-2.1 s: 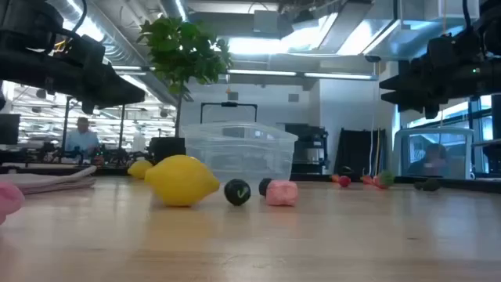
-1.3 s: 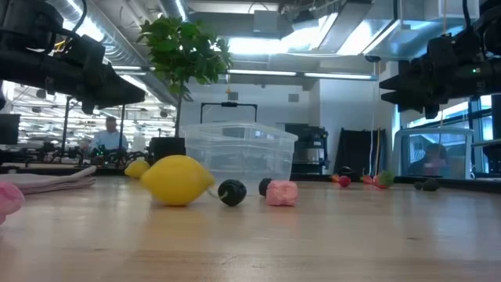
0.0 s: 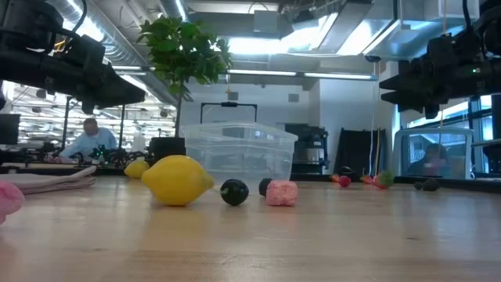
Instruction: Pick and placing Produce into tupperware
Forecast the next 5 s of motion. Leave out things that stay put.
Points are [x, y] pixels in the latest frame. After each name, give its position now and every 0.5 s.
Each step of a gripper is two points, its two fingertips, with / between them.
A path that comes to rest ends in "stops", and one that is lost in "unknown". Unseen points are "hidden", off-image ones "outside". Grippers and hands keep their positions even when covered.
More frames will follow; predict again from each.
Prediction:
small red berry: [344, 181] [344, 181] [344, 181] [344, 181] [344, 181] [344, 181] [344, 181] [344, 181] [344, 181] [323, 159] [301, 136]
robot's right gripper: [379, 86]/[381, 97] [379, 85]/[381, 96] [379, 80]/[380, 95] [375, 71]/[377, 83] [342, 87]/[350, 96] [335, 139]/[348, 141] [337, 164]/[352, 165] [334, 175]/[349, 175] [337, 189]/[353, 188] [339, 189]/[349, 189] [340, 188]/[345, 188]

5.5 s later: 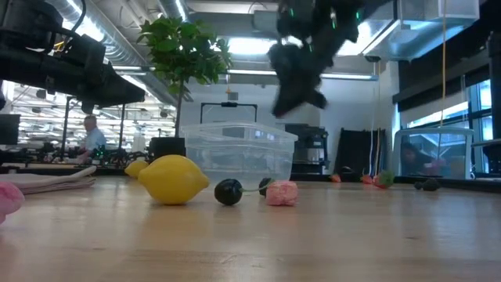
small red berry: [279, 114] [269, 134] [259, 154] [253, 172] [253, 179] stops
dark blackberry: [267, 187] [267, 187] [267, 187] [267, 187] [267, 187] [267, 187] [267, 187] [267, 187] [268, 187] [268, 187] [272, 130]
robot's right gripper: [272, 111]/[275, 114] [249, 127]/[252, 129] [248, 144]/[254, 147] [246, 116]/[255, 125] [284, 60]/[292, 69] [313, 96]/[313, 106] [301, 148]/[302, 151] [275, 186]/[281, 183] [269, 195]/[274, 194] [267, 196]/[270, 195] [280, 179]/[280, 181]

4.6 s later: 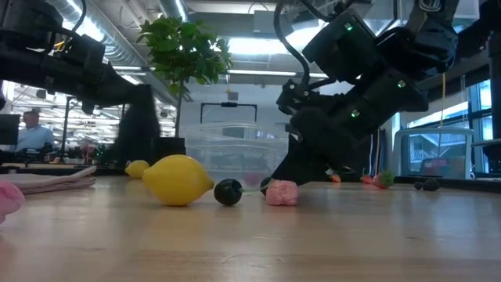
dark blackberry: [268, 187] [274, 116] [263, 78] [249, 128] [244, 159] [241, 179] stops
pink lumpy produce piece: [282, 193] [282, 193] [282, 193] [282, 193] [282, 193] [282, 193] [282, 193] [282, 193] [281, 188] [257, 133] [234, 92]
robot's right gripper: [267, 196]/[270, 195] [283, 155]/[283, 159] [252, 65]/[254, 72] [246, 133]/[250, 136] [245, 139]/[255, 145] [266, 95]/[266, 105] [287, 141]/[279, 141] [275, 188]/[271, 183] [287, 204]/[283, 200] [258, 106]/[255, 110] [237, 106]/[241, 108]

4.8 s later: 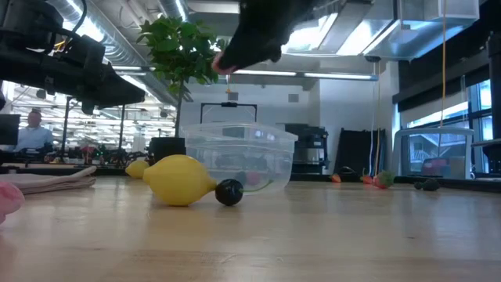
dark cherry with green stem: [230, 192] [230, 192] [230, 192] [230, 192] [230, 192] [230, 192] [230, 192] [230, 192] [230, 192] [233, 140] [236, 89]
pink lumpy produce piece: [225, 63] [249, 135] [240, 173] [237, 175] stops
robot's right gripper: [222, 69]/[224, 73] [250, 129]/[254, 132] [238, 117]/[246, 125] [237, 79]/[239, 96] [241, 147]/[246, 150] [258, 173]/[263, 172] [262, 185]/[266, 184] [259, 206]/[262, 203] [262, 207]/[263, 205] [264, 199]/[265, 199] [259, 103]/[259, 103]

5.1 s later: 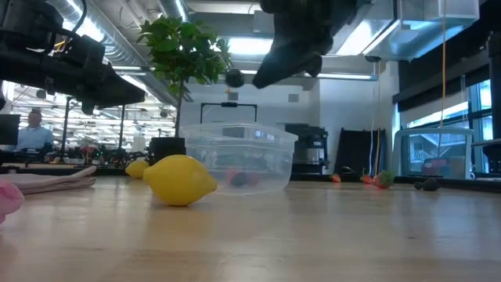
dark cherry with green stem: [236, 78] [255, 126] [258, 179] [266, 180] [274, 180] stops
robot's left gripper: [141, 101]/[144, 96] [141, 100]/[144, 95] [141, 100]/[144, 95] [147, 65]/[146, 56] [146, 61]/[140, 42] [149, 38]/[136, 9] [180, 67]/[166, 38] [187, 84]/[191, 54] [178, 139]/[198, 130] [177, 156]/[198, 155] [162, 174]/[181, 176]
robot's right gripper: [257, 87]/[257, 87] [270, 126]/[270, 126] [270, 129]/[272, 130] [263, 69]/[268, 79] [324, 41]/[328, 53] [329, 58]/[336, 66] [332, 68]/[341, 72] [342, 80]/[348, 83] [346, 83]/[351, 86] [349, 87]/[354, 89] [350, 87]/[354, 89]

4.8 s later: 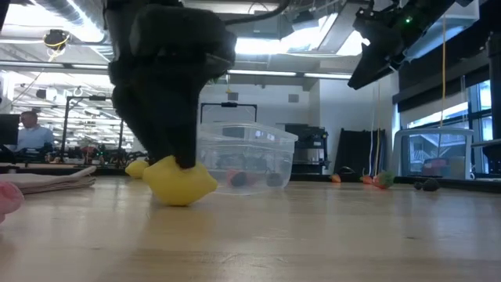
large yellow lemon: [179, 180] [178, 180] [177, 180] [180, 180] [177, 180] [176, 179] [189, 177] [206, 174] [224, 171] [228, 172] [229, 174]
robot's left gripper: [166, 169]/[185, 169] [174, 182]/[195, 182] [171, 184]/[192, 183] [170, 191]/[192, 193] [172, 205]/[194, 209] [164, 208]/[177, 211] [184, 160]/[200, 149] [225, 119]/[245, 112] [225, 136]/[247, 133] [210, 76]/[232, 41] [53, 65]/outside

